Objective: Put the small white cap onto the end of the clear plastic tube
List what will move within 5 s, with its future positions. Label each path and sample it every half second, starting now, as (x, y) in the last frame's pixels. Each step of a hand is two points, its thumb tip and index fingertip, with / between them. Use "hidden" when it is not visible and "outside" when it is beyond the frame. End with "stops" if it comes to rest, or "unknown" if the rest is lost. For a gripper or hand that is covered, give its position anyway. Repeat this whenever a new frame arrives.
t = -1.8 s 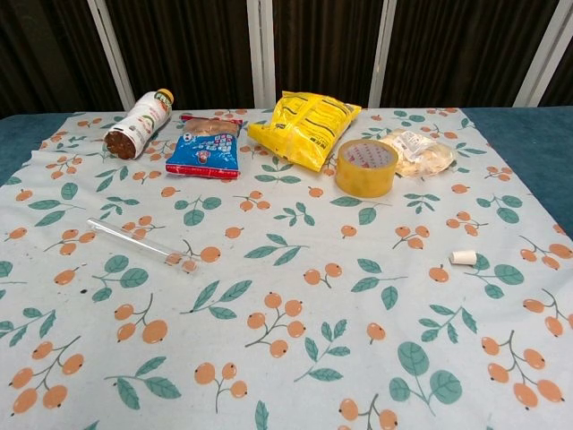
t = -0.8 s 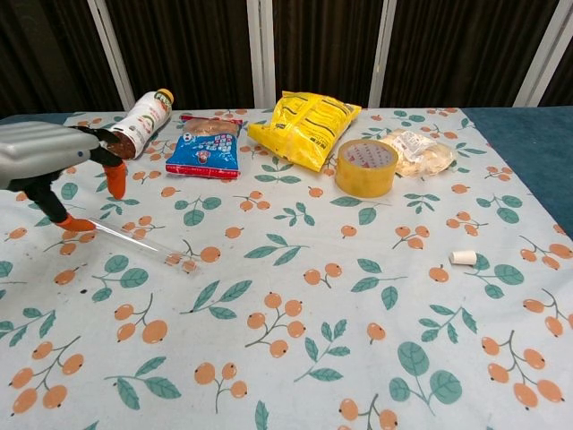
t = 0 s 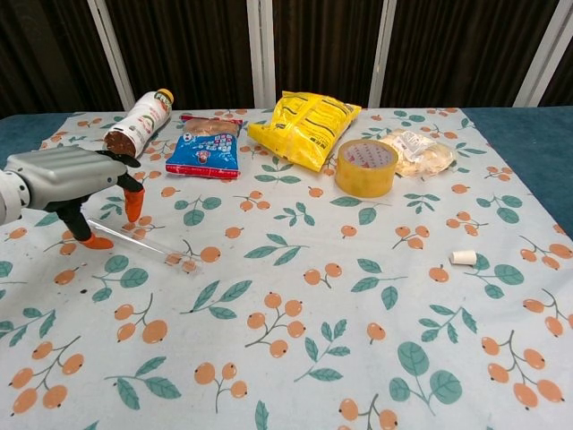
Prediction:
clear plastic tube: (144, 246) (144, 246) (147, 246) (152, 245) (161, 235) (160, 218) (136, 152) (112, 129) (102, 123) stops
left robot hand: (112, 245)/(133, 220) (129, 248)/(147, 228) (133, 250)/(147, 231) (137, 249)/(146, 232) (140, 239)/(148, 222) (140, 225)/(145, 209) (124, 169)/(123, 152) (105, 144)/(100, 126) (95, 139)/(91, 120) stops
right robot hand: outside outside outside outside outside outside outside (503, 257)/(465, 176) (468, 262)/(445, 218) (463, 265)/(448, 232) (467, 266)/(457, 241)

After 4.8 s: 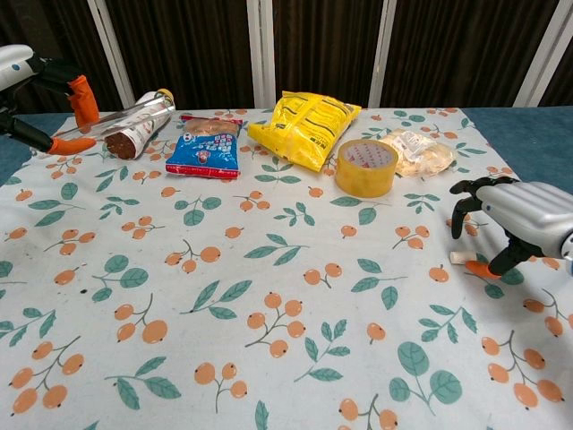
clear plastic tube: (103, 127) (99, 124) (102, 126) (106, 129) (160, 124) (213, 116) (231, 118) (244, 108) (237, 113) (240, 120) (244, 123)
small white cap: (463, 258) (463, 258) (466, 259) (460, 246) (439, 146) (422, 82) (386, 39) (369, 48) (356, 56) (349, 56) (347, 67)
left robot hand: (95, 142)/(91, 124) (91, 139)/(88, 121) (94, 141)/(90, 123) (98, 143)/(95, 125) (152, 139)/(148, 122) (207, 132)/(201, 115) (225, 133)/(218, 116) (240, 125)/(233, 108) (235, 128)/(227, 113) (237, 133)/(229, 119) (241, 137)/(234, 122)
right robot hand: (466, 263)/(456, 237) (467, 270)/(460, 246) (471, 269)/(470, 251) (466, 256)/(464, 237) (445, 157)/(443, 135) (428, 92)/(424, 70) (394, 48)/(389, 25) (378, 57)/(371, 36) (365, 64)/(357, 42) (357, 65)/(350, 44) (355, 77)/(348, 55)

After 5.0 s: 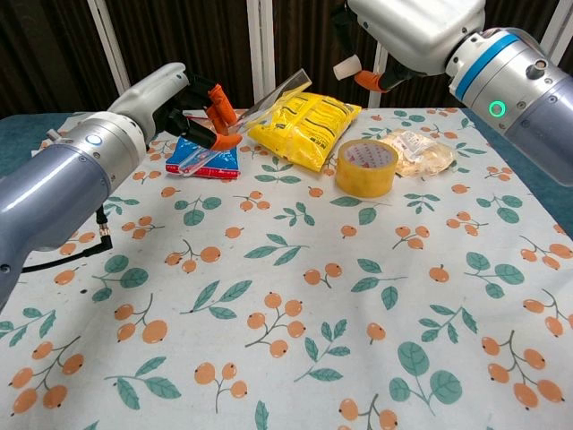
clear plastic tube: (244, 123) (247, 126) (250, 129) (255, 132) (257, 133) (257, 131) (259, 130) (260, 129) (262, 129) (262, 128) (248, 132)
small white cap: (347, 67) (344, 74) (340, 78) (335, 78) (335, 80) (334, 79) (332, 82) (330, 81) (331, 81) (333, 81) (321, 89)
left robot hand: (241, 137)/(234, 122) (244, 140)/(237, 125) (247, 144)/(240, 129) (252, 147)/(244, 132) (254, 148)/(246, 133) (256, 145)/(248, 130) (257, 143)/(250, 128) (260, 141)/(253, 125) (263, 141)/(256, 125) (264, 139)/(256, 123) (249, 143)/(242, 127)
right robot hand: (355, 77)/(348, 55) (352, 84)/(345, 61) (348, 87)/(341, 65) (344, 87)/(336, 65) (344, 89)/(336, 66) (343, 87)/(335, 66) (341, 89)/(333, 68) (340, 88)/(331, 67) (339, 89)/(319, 49) (348, 93)/(307, 17) (380, 91)/(333, 5)

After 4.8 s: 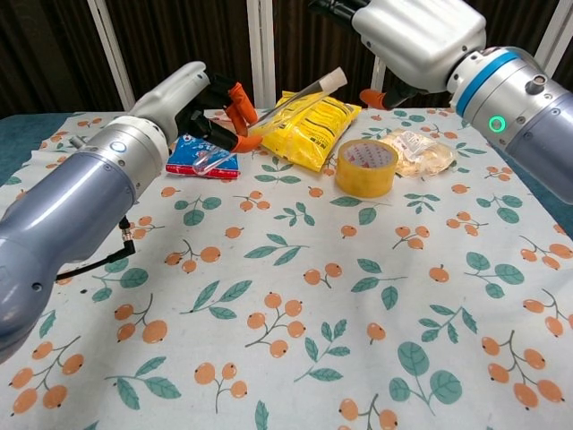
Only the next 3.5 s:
clear plastic tube: (260, 127) (230, 139) (220, 184) (211, 219) (204, 232) (201, 231) stops
small white cap: (332, 82) (304, 100) (292, 164) (282, 212) (273, 231) (270, 231) (269, 227) (269, 227)
left robot hand: (261, 138)/(254, 122) (229, 151)/(224, 134) (215, 197)/(211, 180) (204, 230)/(202, 212) (196, 240)/(196, 223) (171, 227)/(173, 192) (142, 210)/(146, 150) outside
right robot hand: (361, 95)/(312, 7) (408, 84)/(366, 1) (419, 73)/(386, 0) (422, 75)/(391, 0) (422, 79)/(391, 0) (451, 91)/(422, 4) (490, 107)/(462, 9) outside

